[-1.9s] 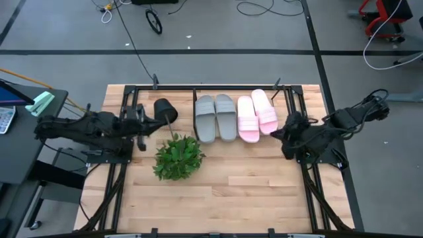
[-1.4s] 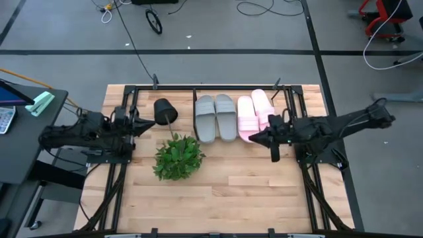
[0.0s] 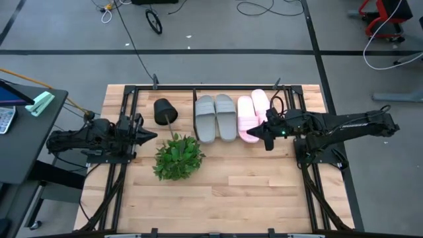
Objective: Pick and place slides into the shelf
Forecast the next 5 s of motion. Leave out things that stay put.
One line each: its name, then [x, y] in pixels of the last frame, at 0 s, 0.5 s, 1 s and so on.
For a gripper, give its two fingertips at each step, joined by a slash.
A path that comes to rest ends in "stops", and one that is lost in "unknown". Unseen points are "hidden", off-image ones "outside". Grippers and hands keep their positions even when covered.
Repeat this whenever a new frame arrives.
robot's left gripper: [157, 135]/[157, 136] [157, 135]/[157, 135] [163, 137]/[163, 137] [164, 142]/[164, 142] stops
robot's right gripper: [246, 132]/[246, 132] [246, 130]/[246, 130] [246, 130]/[246, 130] [247, 131]/[247, 131] [248, 131]/[248, 131] [260, 135]/[260, 135] [265, 139]/[265, 139] [264, 139]/[264, 139] [264, 142]/[264, 142] stops

